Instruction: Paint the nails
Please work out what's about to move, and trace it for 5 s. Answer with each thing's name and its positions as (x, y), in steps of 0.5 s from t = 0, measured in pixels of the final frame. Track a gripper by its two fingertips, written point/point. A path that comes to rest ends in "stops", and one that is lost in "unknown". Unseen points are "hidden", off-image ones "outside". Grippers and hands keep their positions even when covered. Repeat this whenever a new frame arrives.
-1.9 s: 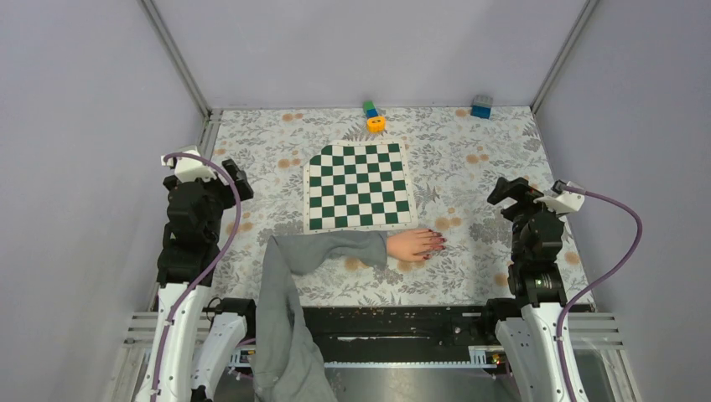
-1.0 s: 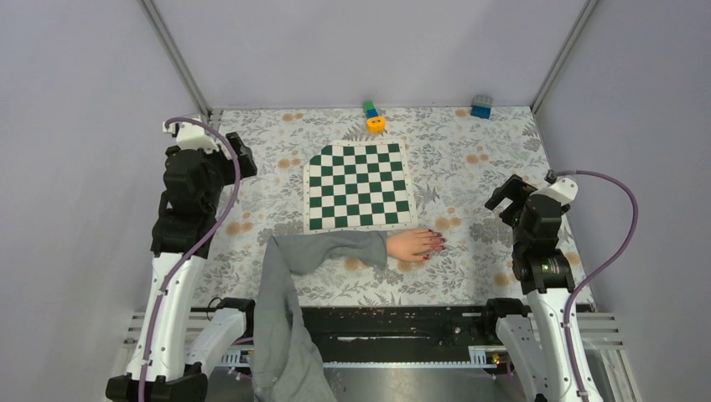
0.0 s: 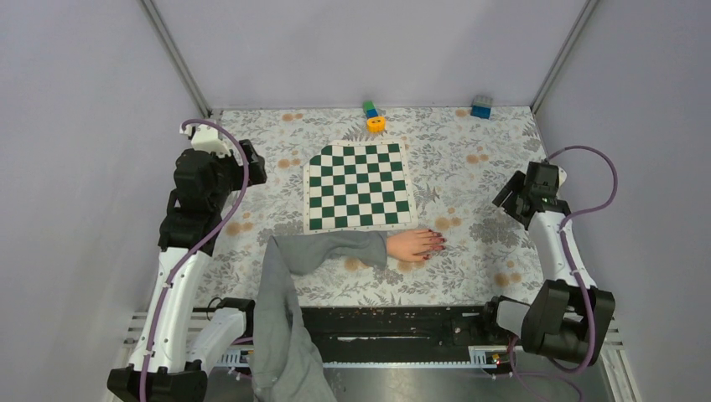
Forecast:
clear nail polish bottle with white cap: hidden hidden hidden hidden hidden hidden hidden hidden (394, 213) (369, 227) (362, 233)
robot's left gripper: (227, 164)/(262, 158) (228, 164)/(264, 158) (229, 164)/(264, 158) (229, 164)/(264, 158) (229, 164)/(264, 158) (236, 161)/(271, 157) (276, 163)/(307, 175) (325, 191)/(345, 221) (349, 211)/(361, 245) (355, 213)/(366, 247) (366, 223)/(371, 248)
robot's right gripper: (500, 202)/(519, 216) (499, 203)/(514, 213) (501, 205)/(511, 212) (501, 207)/(510, 212) (504, 208)/(508, 211) (505, 207)/(509, 210) (490, 200)/(495, 202) (444, 202)/(448, 203) (400, 206)/(404, 205) (370, 220)/(374, 218) (364, 229)/(368, 227)

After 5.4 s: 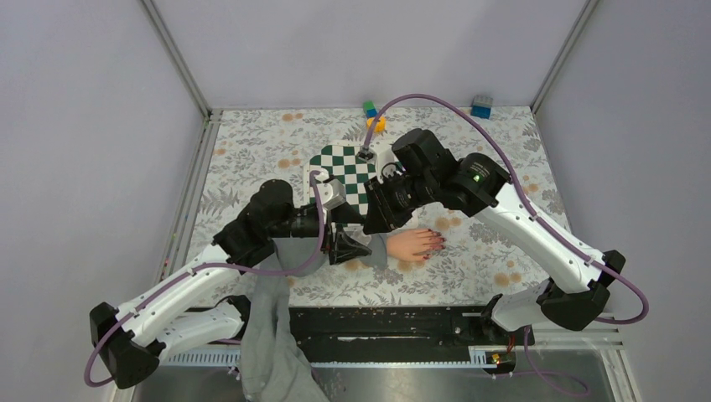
clear nail polish bottle with white cap: (361, 234) (361, 235) (360, 234) (357, 230) (352, 216) (347, 208) (343, 210) stops
robot's left gripper: (367, 222)/(372, 251) (366, 228)/(371, 249) (368, 230)/(371, 247) (369, 238)/(370, 244) (367, 231)/(368, 237) (357, 214)/(360, 219) (357, 212)/(360, 217) (357, 212)/(359, 217) (357, 213)/(360, 219) (361, 223)/(362, 229) (361, 236)/(360, 243)
robot's right gripper: (365, 230)/(368, 228) (365, 231)/(368, 228) (364, 231)/(367, 228) (356, 233)/(370, 222) (367, 225)/(389, 209) (357, 205)/(370, 198) (345, 204)/(356, 199) (342, 204)/(349, 200) (343, 203)/(348, 201) (346, 213)/(350, 210) (346, 227)/(348, 223)

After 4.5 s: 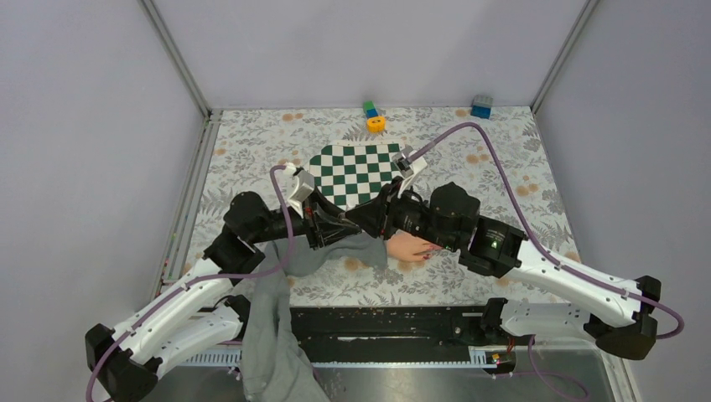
clear nail polish bottle with white cap: (344, 218) (342, 214) (341, 210) (339, 207) (337, 207) (336, 207) (338, 211) (340, 215) (342, 223) (341, 234) (343, 237)
robot's left gripper: (361, 222)/(362, 228) (361, 235)/(360, 242) (358, 232)/(358, 239) (352, 213)/(354, 219) (352, 213)/(354, 218) (353, 213)/(356, 219) (354, 213)/(356, 219) (356, 217)/(358, 223) (360, 228)/(360, 235) (357, 247)/(355, 254) (353, 262)/(349, 270)
robot's right gripper: (346, 212)/(351, 209) (346, 227)/(348, 222) (344, 238)/(355, 216) (348, 212)/(365, 199) (335, 202)/(351, 194) (332, 205)/(346, 198) (334, 201)/(342, 198) (340, 203)/(342, 202) (339, 214)/(341, 211) (334, 233)/(335, 229) (330, 250)/(330, 245)

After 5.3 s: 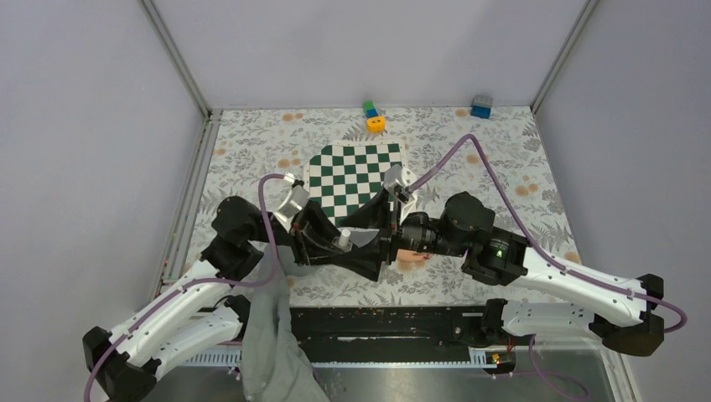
clear nail polish bottle with white cap: (344, 240) (340, 219) (333, 207) hidden hidden hidden (333, 212) (337, 222) (339, 235) (336, 244) (340, 234)
robot's left gripper: (358, 251)/(355, 258) (349, 219)/(351, 225) (346, 210)/(349, 216) (345, 211)/(349, 216) (345, 210)/(349, 215) (344, 210)/(348, 215) (347, 214)/(350, 220) (355, 226)/(356, 233) (355, 245)/(353, 252) (351, 259)/(347, 266) (358, 250)/(355, 257)
robot's right gripper: (332, 258)/(339, 222) (355, 214)/(380, 193) (335, 205)/(358, 192) (326, 204)/(345, 196) (326, 202)/(343, 196) (331, 198)/(336, 196) (335, 201)/(336, 201) (339, 214)/(341, 212) (334, 232)/(335, 228) (331, 247)/(331, 243) (333, 264)/(337, 229)

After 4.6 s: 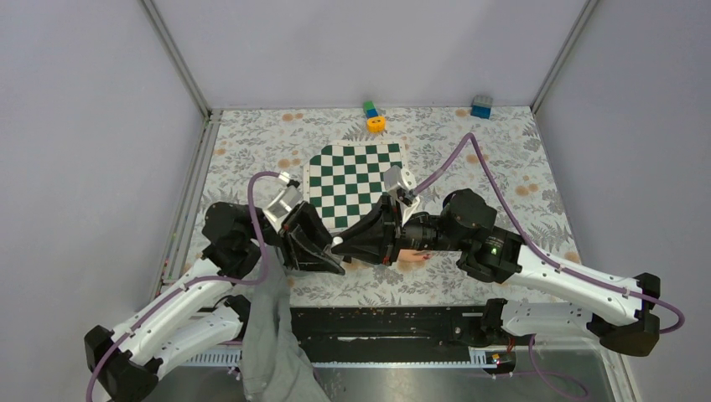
clear nail polish bottle with white cap: (336, 247) (342, 229) (339, 213) (328, 199) (324, 199) (324, 201) (325, 204) (332, 214) (339, 224) stops
robot's left gripper: (351, 260)/(347, 268) (359, 243)/(357, 250) (348, 213)/(350, 219) (336, 203)/(340, 209) (337, 204)/(341, 209) (338, 204)/(342, 210) (338, 205)/(342, 210) (348, 214)/(350, 220) (354, 233)/(353, 240) (349, 250)/(346, 257) (354, 240)/(352, 247)
robot's right gripper: (331, 248)/(331, 244) (341, 253)/(352, 220) (362, 208)/(379, 197) (333, 202)/(346, 196) (324, 193)/(340, 188) (321, 192)/(331, 189) (324, 190)/(328, 189) (331, 198)/(334, 196) (332, 219)/(334, 215) (326, 238)/(326, 233) (327, 257)/(328, 223)

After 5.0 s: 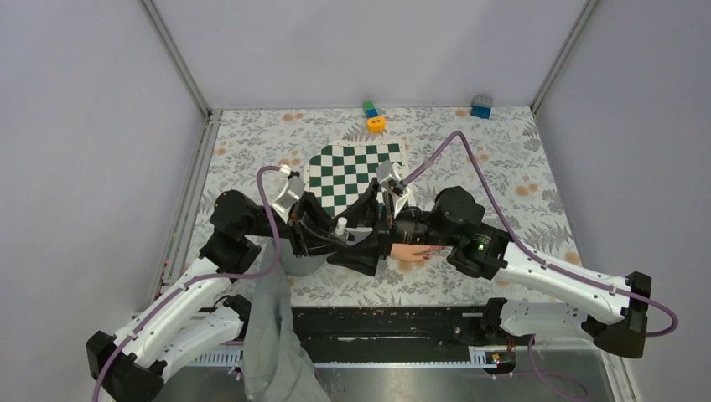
clear nail polish bottle with white cap: (340, 229) (338, 217) (335, 208) (331, 208) (333, 209) (337, 215) (337, 227) (335, 239) (340, 231) (332, 211) (330, 206)
robot's left gripper: (354, 239)/(352, 246) (350, 219)/(351, 226) (346, 212)/(349, 218) (346, 212)/(349, 218) (348, 213)/(350, 219) (351, 219)/(353, 225) (354, 237)/(353, 243) (351, 254)/(347, 261) (355, 243)/(353, 250) (345, 216)/(346, 223) (343, 209)/(346, 214)
robot's right gripper: (327, 257)/(329, 223) (340, 225)/(357, 199) (330, 211)/(347, 197) (332, 202)/(344, 195) (331, 199)/(336, 196) (334, 204)/(337, 202) (331, 223)/(333, 219) (328, 242)/(327, 237) (333, 260)/(335, 224) (356, 228)/(374, 200) (345, 210)/(365, 198)

